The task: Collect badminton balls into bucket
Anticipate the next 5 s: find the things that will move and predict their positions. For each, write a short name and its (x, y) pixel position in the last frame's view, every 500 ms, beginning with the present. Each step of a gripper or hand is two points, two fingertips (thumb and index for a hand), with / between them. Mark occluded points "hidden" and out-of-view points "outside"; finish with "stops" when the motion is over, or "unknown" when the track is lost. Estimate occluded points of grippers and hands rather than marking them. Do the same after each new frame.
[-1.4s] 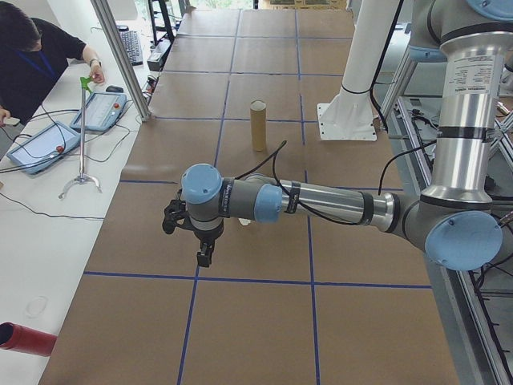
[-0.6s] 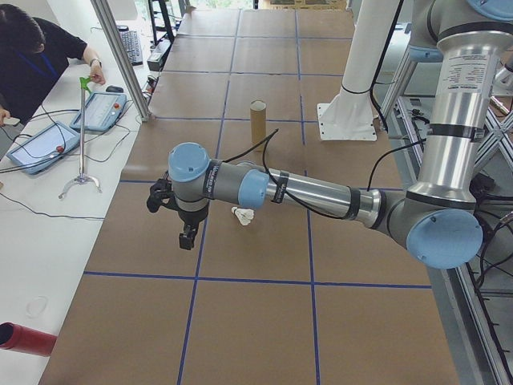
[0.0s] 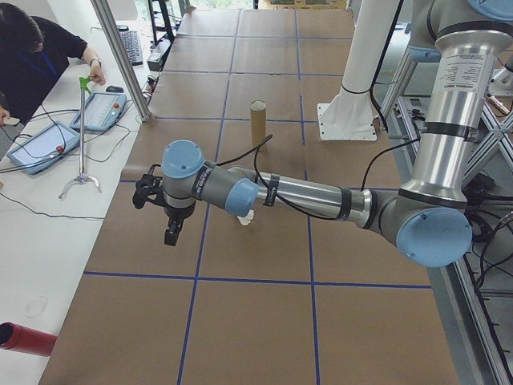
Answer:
black robot gripper: (169, 245)/(172, 237) (191, 230)/(195, 225) (213, 216)/(218, 213) (233, 204)/(238, 202) (235, 208)/(241, 205) (238, 211)/(243, 207) (237, 211)/(242, 208) (236, 211)/(240, 208) (235, 210)/(238, 208) (236, 208)/(239, 206) (237, 206)/(240, 204)
human hand on the left: (10, 116)/(5, 125) (10, 116)/(5, 125) (10, 116)/(5, 125) (10, 116)/(5, 125) (10, 116)/(5, 125) (10, 116)/(5, 125) (10, 116)/(5, 125) (10, 116)/(5, 125) (10, 116)/(5, 125) (18, 113)/(15, 121) (28, 110)/(26, 117)
human hand on the right: (91, 79)/(97, 83) (91, 78)/(96, 83) (91, 78)/(96, 83) (91, 78)/(95, 83) (90, 77)/(94, 83) (89, 77)/(93, 83) (89, 77)/(93, 83) (89, 77)/(93, 83) (89, 77)/(94, 83) (79, 78)/(84, 81) (68, 79)/(73, 79)

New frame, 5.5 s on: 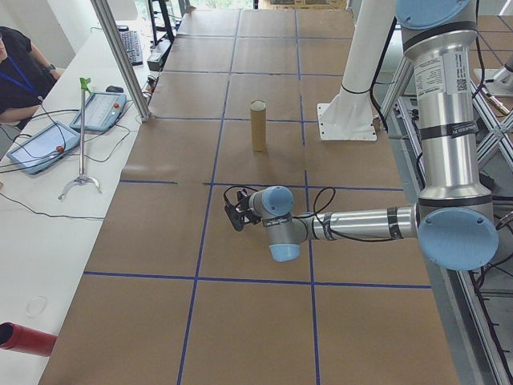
white shuttlecock: hidden hidden hidden (231, 130) (244, 111) (252, 104) (260, 96) (260, 96) (259, 98) (258, 102) (257, 106)
black robot gripper: (238, 204)/(241, 202) (233, 178)/(235, 176) (228, 152)/(228, 149) (232, 124)/(233, 121) (243, 105)/(246, 103) (251, 97)/(254, 95) (258, 89)/(262, 87) (258, 89)/(262, 87) (258, 89)/(260, 87) (259, 90)/(258, 85) (260, 91)/(255, 84)
human hand on the left: (37, 107)/(37, 112) (38, 105)/(38, 110) (40, 103)/(40, 107) (42, 100)/(42, 104) (43, 98)/(43, 102) (42, 98)/(42, 103) (42, 99)/(41, 105) (42, 100)/(40, 105) (42, 98)/(41, 103) (41, 95)/(43, 99) (41, 91)/(45, 95)
human hand on the right: (58, 79)/(63, 78) outside outside outside outside outside outside (35, 76)/(39, 81) (37, 78)/(41, 83) (39, 82)/(44, 86) (42, 85)/(47, 89)

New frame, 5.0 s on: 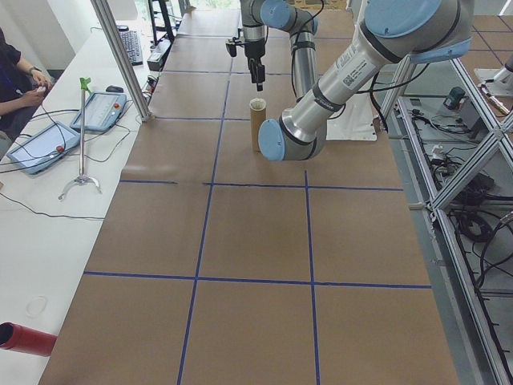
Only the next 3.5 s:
black robot gripper: (260, 91)/(255, 83) (229, 120)/(226, 113) (199, 149)/(196, 143) (185, 241)/(186, 234) (194, 255)/(195, 248) (202, 269)/(205, 261) (208, 280)/(211, 272) (208, 279)/(211, 271)
human hand on the right: (42, 86)/(47, 89) (23, 62)/(24, 61) (3, 39)/(1, 33) (3, 41)/(2, 36) (17, 58)/(18, 57) (30, 76)/(34, 77) (41, 90)/(46, 93) (41, 90)/(46, 93)

